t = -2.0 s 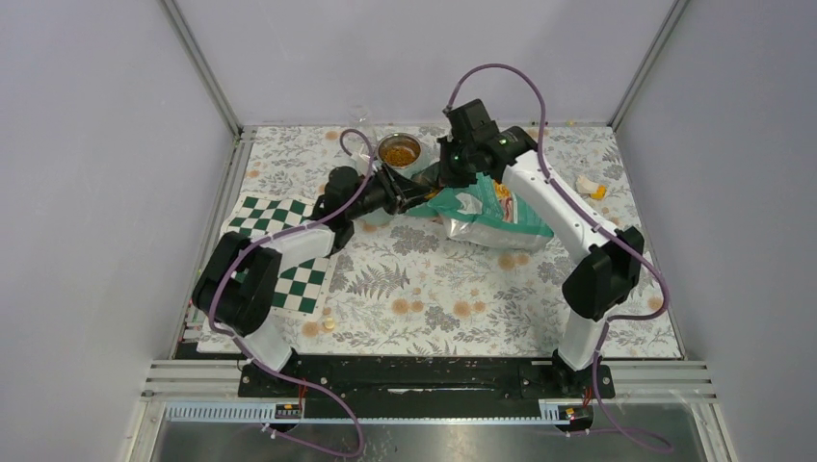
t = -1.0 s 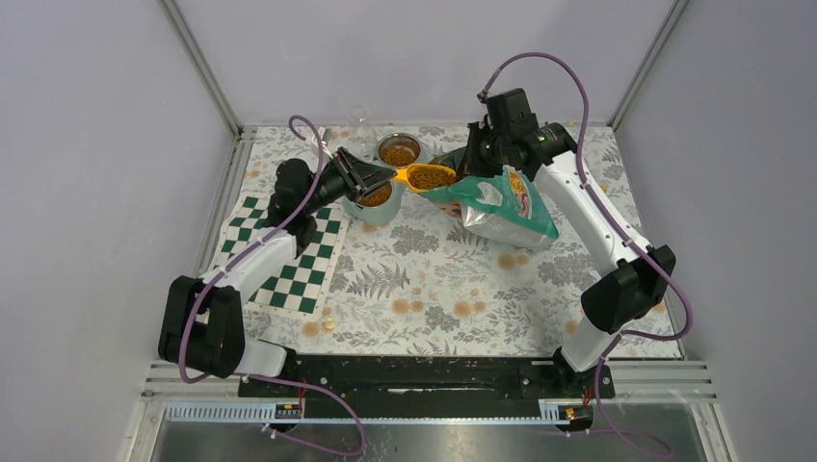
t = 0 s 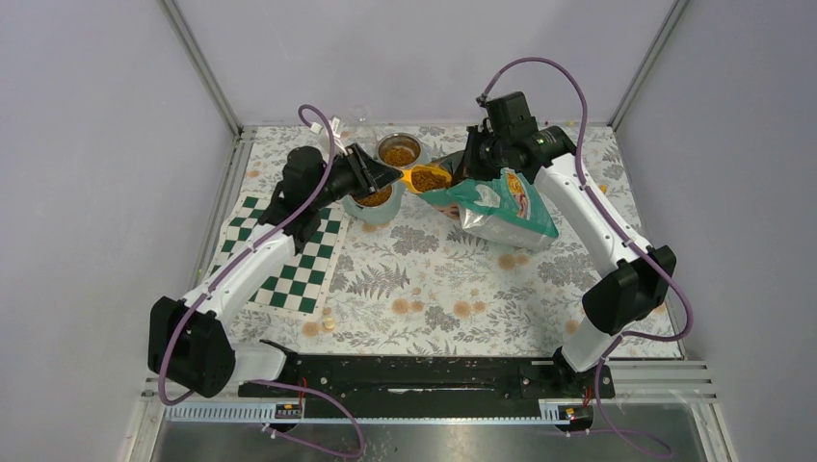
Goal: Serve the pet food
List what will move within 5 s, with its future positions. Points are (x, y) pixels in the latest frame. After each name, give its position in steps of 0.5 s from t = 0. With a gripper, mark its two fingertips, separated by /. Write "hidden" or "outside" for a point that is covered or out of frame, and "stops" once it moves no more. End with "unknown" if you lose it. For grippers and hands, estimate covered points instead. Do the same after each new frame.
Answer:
orange plastic scoop: (421, 177) (420, 177) (419, 176) (417, 176) (414, 175) (411, 175) (407, 172) (399, 164) (353, 136) (331, 146) (333, 172)
robot's left gripper: (395, 174)/(400, 172) (395, 173)/(400, 172) (394, 174)/(398, 172) (389, 175)/(391, 169) (388, 171)/(393, 166) (386, 170)/(391, 168) (378, 176)/(381, 171) (371, 165)/(372, 161) (326, 135)/(325, 131) (300, 164)/(298, 159) (307, 182)/(307, 177)

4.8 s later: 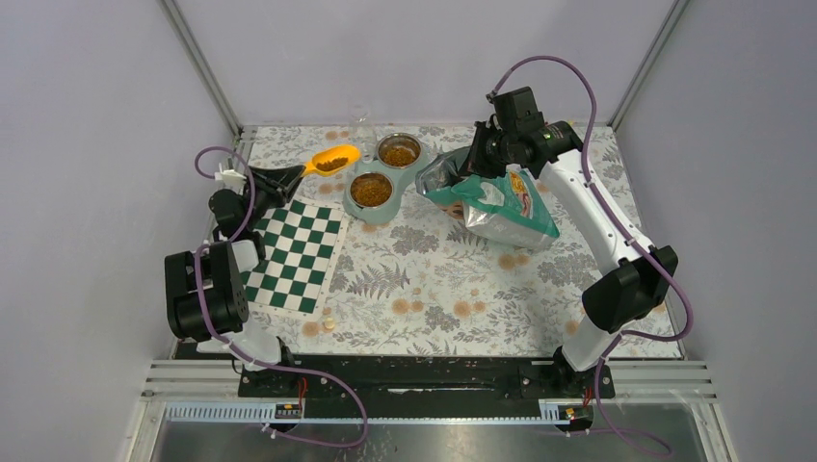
orange plastic scoop: (328, 162) (342, 187) (347, 182) (350, 174) (385, 143) hidden hidden hidden hidden hidden (447, 182)
teal and silver pet food bag: (494, 202) (494, 202) (494, 202) (494, 201) (492, 198) (488, 202) (484, 208) (480, 214) (487, 214) (493, 212) (497, 208)
robot's left gripper: (302, 170)/(302, 166) (320, 186)/(323, 181) (327, 174)/(333, 170) (327, 165)/(335, 162) (350, 131)/(354, 128) (388, 158)/(392, 156) (420, 179)/(425, 176) (433, 194)/(438, 191) (447, 196)/(452, 193) (449, 193)/(452, 189) (433, 182)/(436, 178)
robot's right gripper: (461, 173)/(461, 173) (461, 173)/(461, 173) (461, 173)/(461, 173) (461, 174)/(461, 174) (473, 164)/(473, 164) (467, 161)/(467, 161) (455, 169)/(455, 169) (440, 183)/(440, 183) (443, 185)/(443, 185) (451, 183)/(451, 183) (466, 174)/(466, 174)

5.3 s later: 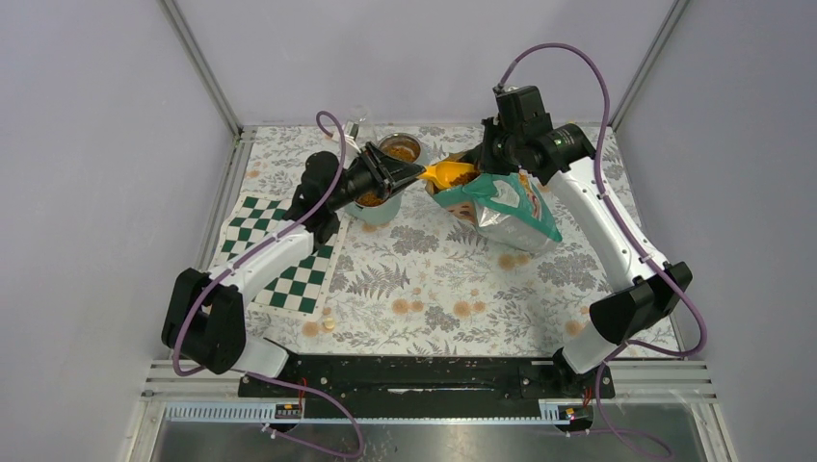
orange plastic scoop: (444, 174) (438, 168) (432, 163) (420, 152) (407, 138) (390, 133) (378, 139) (381, 145) (383, 151) hidden hidden
robot's left gripper: (422, 173)/(425, 168) (407, 168)/(409, 163) (400, 163)/(402, 159) (389, 157)/(389, 151) (372, 140)/(370, 134) (357, 138)/(357, 132) (353, 152)/(355, 146) (361, 155)/(364, 149) (366, 157)/(370, 151) (373, 143)/(379, 137) (378, 135)/(385, 131)

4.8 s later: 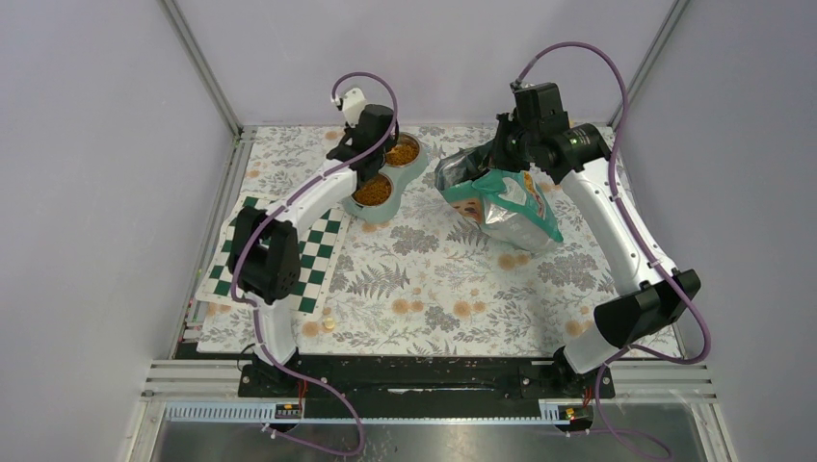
orange plastic scoop: hidden (378, 98) (399, 126) (432, 165) hidden hidden hidden (458, 168) (455, 160) (438, 145) (409, 132)
teal and silver pet food bag: (503, 200) (505, 202) (502, 204) (495, 205) (491, 208) (489, 209) (495, 208) (499, 204) (507, 197) stops
robot's left gripper: (375, 138)/(382, 134) (361, 99)/(369, 97) (377, 133)/(383, 135) (404, 160)/(410, 159) (433, 182)/(439, 181) (448, 184)/(454, 182) (461, 183)/(465, 180) (451, 172)/(454, 168) (428, 152)/(430, 148) (406, 141)/(407, 136) (376, 132)/(375, 127)
robot's right gripper: (487, 162)/(487, 162) (490, 165)/(490, 165) (493, 158)/(493, 158) (486, 164)/(486, 164) (460, 172)/(460, 172) (453, 172)/(453, 172) (460, 172)/(460, 172) (470, 167)/(470, 167) (494, 155)/(494, 155) stops

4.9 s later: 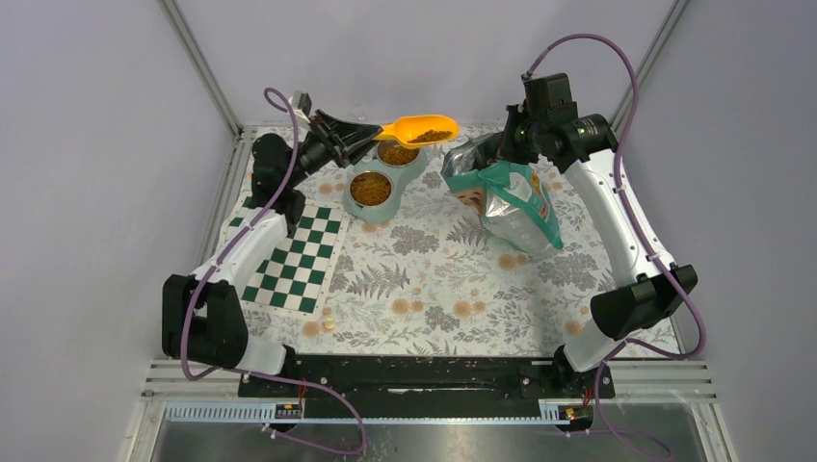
orange plastic scoop: (415, 131) (367, 141) (339, 178) (354, 165) (371, 151) (391, 136) (436, 146) hidden hidden hidden hidden
teal and silver pet food bag: (507, 195) (507, 195) (507, 195) (507, 196) (508, 197) (507, 198) (500, 200) (501, 202) (502, 206) stops
robot's left gripper: (381, 132)/(380, 127) (329, 150)/(329, 145) (314, 176)/(317, 171) (318, 179)/(323, 175) (319, 165)/(326, 162) (357, 134)/(362, 132) (398, 134)/(402, 132) (439, 160)/(444, 157) (457, 179)/(464, 177) (474, 184)/(480, 182) (472, 187)/(475, 183)
robot's right gripper: (495, 154)/(495, 154) (497, 154)/(497, 154) (497, 154)/(497, 154) (498, 153)/(498, 153) (497, 154)/(497, 154) (498, 157)/(498, 157) (488, 158)/(488, 158) (476, 164)/(476, 164) (465, 166)/(465, 166) (467, 168)/(467, 168) (464, 173)/(464, 173)

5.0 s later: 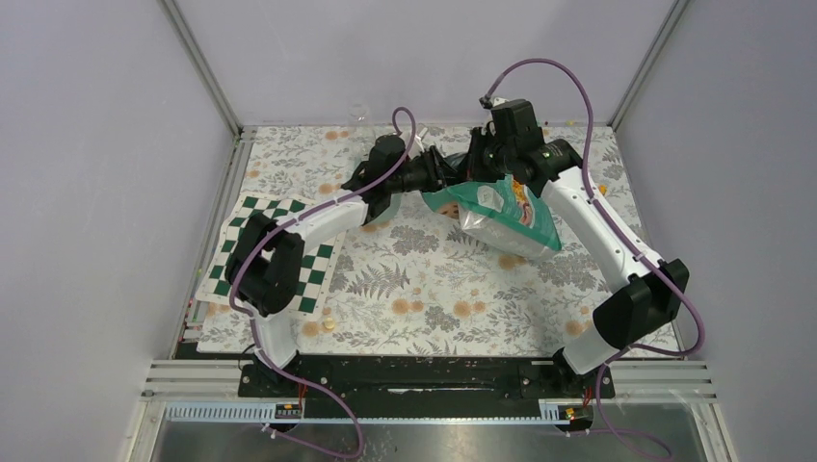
orange plastic scoop: hidden hidden hidden (444, 163) (438, 160) (431, 156) (426, 155) (423, 154) (419, 154) (416, 151) (419, 133)
robot's left gripper: (469, 187)/(472, 182) (462, 183)/(466, 178) (454, 169)/(459, 164) (437, 159)/(441, 154) (416, 154)/(418, 149) (400, 142)/(402, 136) (397, 141)/(401, 138) (394, 144)/(399, 142) (393, 146)/(398, 146) (389, 149)/(391, 145) (385, 130)/(384, 126)
robot's right gripper: (463, 173)/(463, 173) (458, 170)/(458, 170) (461, 164)/(461, 164) (463, 165)/(463, 165) (469, 164)/(469, 164) (478, 161)/(478, 161) stops

